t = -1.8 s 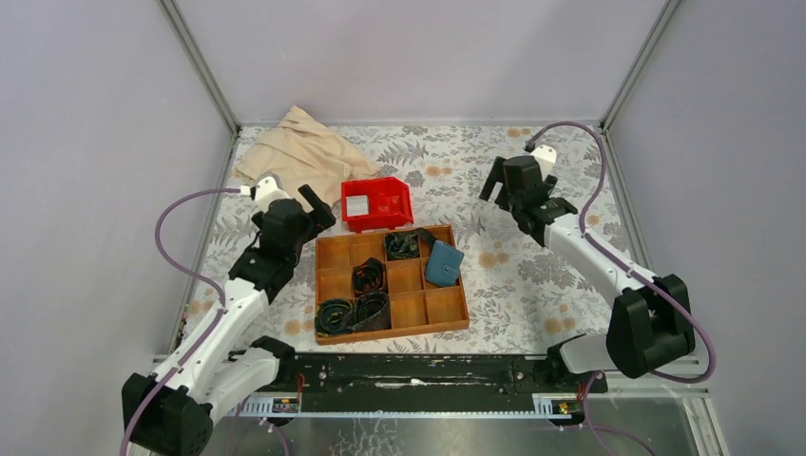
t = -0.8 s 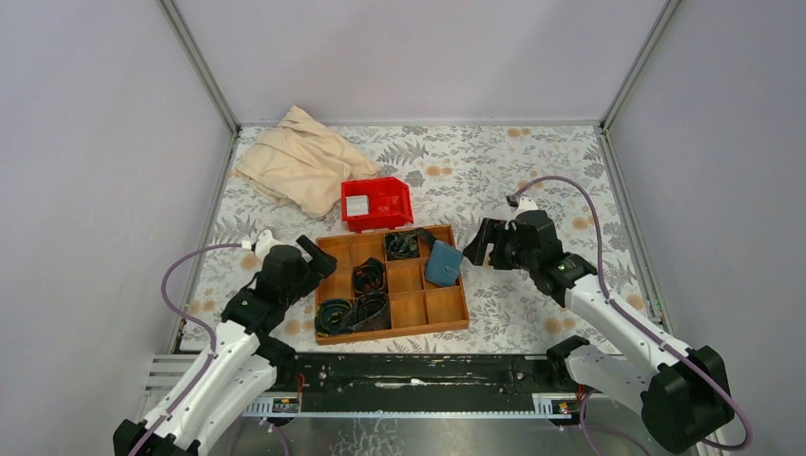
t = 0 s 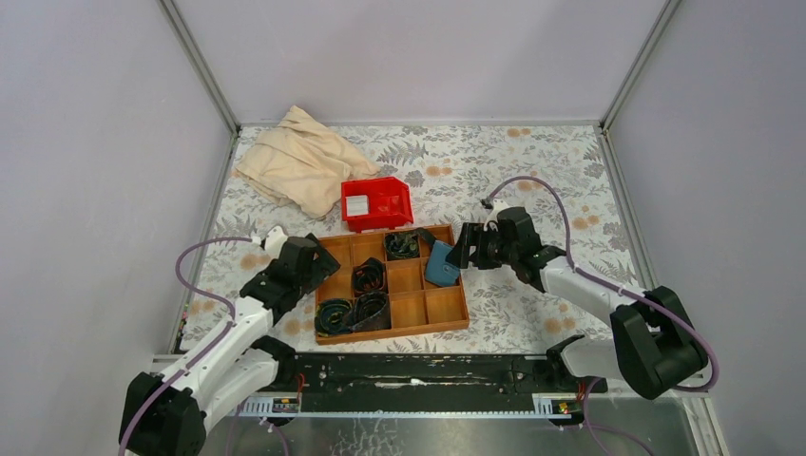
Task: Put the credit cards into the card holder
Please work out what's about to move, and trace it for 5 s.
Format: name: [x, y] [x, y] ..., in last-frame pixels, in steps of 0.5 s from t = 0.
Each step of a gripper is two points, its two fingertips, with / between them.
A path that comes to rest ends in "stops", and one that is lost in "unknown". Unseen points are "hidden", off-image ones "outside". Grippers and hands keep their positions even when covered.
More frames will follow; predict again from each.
blue card holder: [443, 263] [443, 263] [443, 263] [443, 260] [443, 240] [452, 230] [461, 223] [471, 217] [484, 209] [503, 202] [521, 195]
wooden compartment tray: [390, 283] [390, 283] [390, 283] [390, 283] [390, 283] [413, 290] [440, 287] [475, 259] [507, 247] [531, 238] [554, 229]
robot's left gripper: [309, 281]/[335, 261] [307, 276]/[332, 255] [309, 280]/[333, 259] [312, 284]/[335, 262] [318, 280]/[336, 262] [339, 272]/[348, 263] [374, 265]/[381, 258] [398, 249]/[404, 241] [437, 242]/[443, 235] [473, 226]/[478, 219] [486, 216]/[492, 210]
robot's right gripper: [447, 258]/[468, 257] [444, 251]/[454, 250] [445, 258]/[453, 256] [449, 260]/[449, 260] [451, 235]/[451, 235] [460, 222]/[460, 222] [466, 221]/[466, 221] [478, 212]/[478, 212] [491, 206]/[491, 206] [512, 196]/[512, 196] [537, 192]/[537, 192]

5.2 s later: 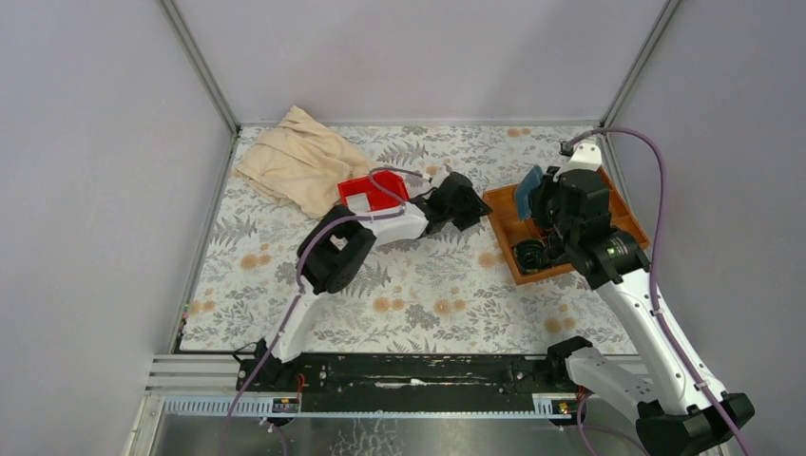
blue card holder: [530, 191] [483, 213] [450, 246] [430, 262] [417, 263] stops
robot's left gripper: [474, 213]/[484, 204] [429, 207]/[445, 199] [401, 242]/[416, 236] [396, 248]/[410, 243] [390, 262]/[403, 257] [386, 271]/[398, 266] [388, 263]/[400, 258] [386, 240]/[402, 237] [381, 254]/[396, 251] [385, 264]/[399, 262] [388, 266]/[401, 264]
robot's right gripper: [536, 191]/[536, 191] [491, 207]/[491, 207] [459, 237]/[460, 237] [435, 255]/[435, 255] [418, 255]/[419, 255] [415, 245]/[424, 246] [426, 240]/[444, 235] [438, 187]/[472, 182] [424, 228]/[448, 224] [418, 246]/[441, 242] [416, 251]/[437, 247]

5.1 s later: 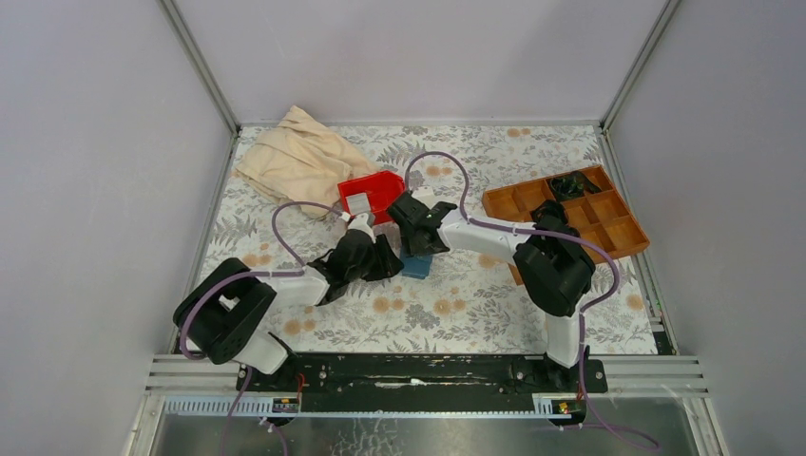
blue card holder: [417, 257] [418, 257] [419, 258] [422, 257] [427, 256] [431, 256] [434, 255] [436, 255] [441, 256] [444, 253] [435, 255]
robot's left gripper: [389, 265]/[403, 263] [393, 266]/[403, 264] [397, 264]/[404, 263] [401, 263]/[408, 260] [406, 259]/[412, 257] [408, 259]/[413, 257] [412, 258]/[414, 257] [414, 258]/[415, 257] [419, 257]/[420, 256] [424, 255]/[424, 255] [412, 260]/[412, 260]
robot's right gripper: [415, 251]/[436, 248] [417, 256]/[435, 253] [418, 257]/[434, 254] [424, 256]/[435, 254] [431, 254]/[439, 253] [434, 254]/[450, 250] [439, 253]/[445, 251] [441, 252]/[441, 252] [446, 254]/[446, 254] [461, 247]/[461, 247] [469, 250]/[469, 250]

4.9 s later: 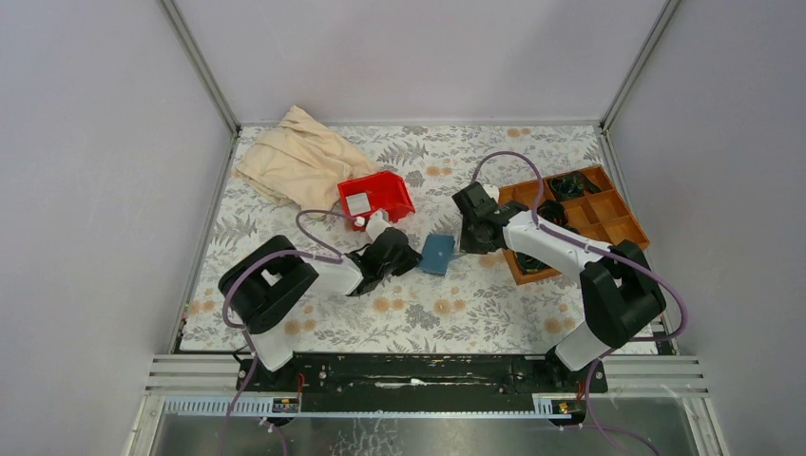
red plastic bin: [375, 199] [375, 199] [375, 199] [375, 199] [377, 197] [378, 195] [380, 193] [386, 199] [391, 207] [397, 211] [401, 208]
white credit card with black stripe: [358, 203] [358, 203] [358, 203] [358, 203] [359, 199] [362, 193] [364, 188] hidden hidden hidden [393, 195]
robot's left gripper: [415, 258]/[415, 258] [400, 268]/[403, 265] [366, 278]/[384, 266] [346, 263]/[357, 246] [345, 256]/[352, 237] [350, 244]/[355, 225] [350, 235]/[356, 217] [353, 228]/[360, 210] [352, 228]/[360, 211] [352, 228]/[361, 211] [355, 214]/[365, 198]
robot's right gripper: [469, 249]/[469, 249] [465, 249]/[465, 249] [437, 213]/[455, 211] [404, 206]/[423, 196] [387, 215]/[405, 199] [386, 214]/[398, 203] [389, 214]/[394, 209] [380, 229]/[387, 226] [379, 241]/[399, 231] [376, 218]/[401, 204] [385, 176]/[409, 165]

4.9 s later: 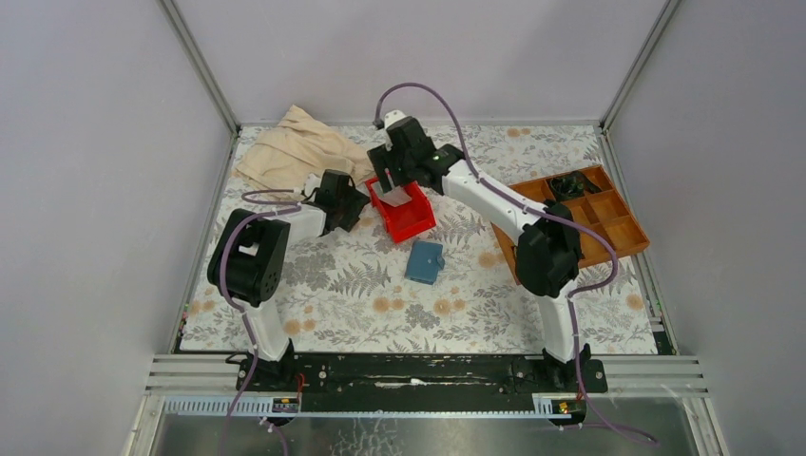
white credit card with black stripe: [393, 195] [393, 195] [393, 195] [393, 195] [392, 194] [392, 194] [392, 193] [397, 188] [411, 180] [417, 208] [418, 259]
robot's left gripper: [355, 215]/[364, 199] [355, 216]/[364, 199] [355, 216]/[364, 200] [356, 216]/[365, 201] [357, 216]/[366, 201] [357, 216]/[366, 201] [357, 216]/[366, 201] [357, 217]/[366, 202] [355, 222]/[365, 207] [346, 224]/[359, 211] [374, 226]/[385, 221]
robot's right gripper: [382, 182]/[406, 170] [383, 187]/[402, 179] [383, 184]/[400, 179] [386, 187]/[399, 184] [388, 186]/[397, 185] [388, 186]/[395, 185] [389, 186]/[395, 185] [393, 182]/[396, 182] [414, 170]/[414, 170] [424, 185]/[424, 185] [425, 245]/[425, 245]

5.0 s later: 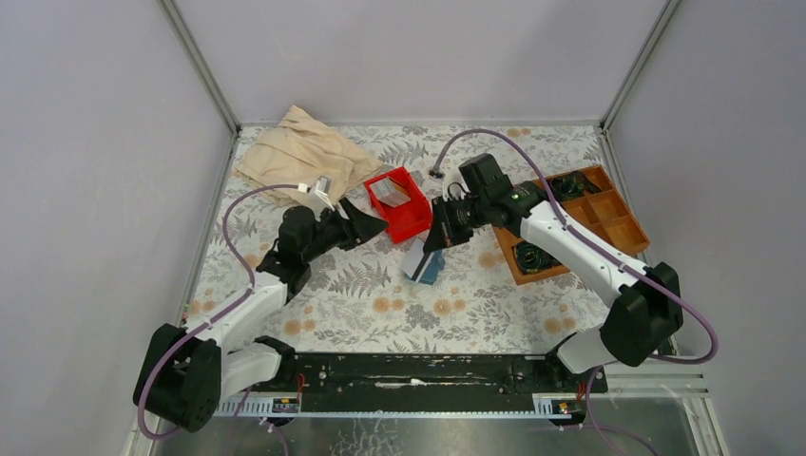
white credit card with black stripe: [418, 262] [409, 276] [407, 278] [408, 279] [406, 274] [405, 272] [408, 264] [408, 247] [411, 237] [413, 238] [422, 242]
robot's left gripper: [378, 227]/[389, 222] [403, 248]/[409, 248] [399, 249]/[405, 251] [399, 255]/[404, 256] [402, 261]/[405, 261] [406, 264]/[406, 264] [408, 260]/[408, 260] [406, 238]/[406, 238] [409, 230]/[409, 230] [410, 234]/[411, 231] [394, 244]/[399, 239]
robot's right gripper: [424, 249]/[424, 249] [417, 261]/[417, 261] [417, 265]/[417, 265] [416, 264]/[416, 264] [415, 258]/[415, 258] [415, 255]/[415, 255] [415, 246]/[424, 247] [418, 245]/[427, 247] [414, 239]/[419, 242] [413, 239]/[413, 239] [429, 241]/[429, 241]

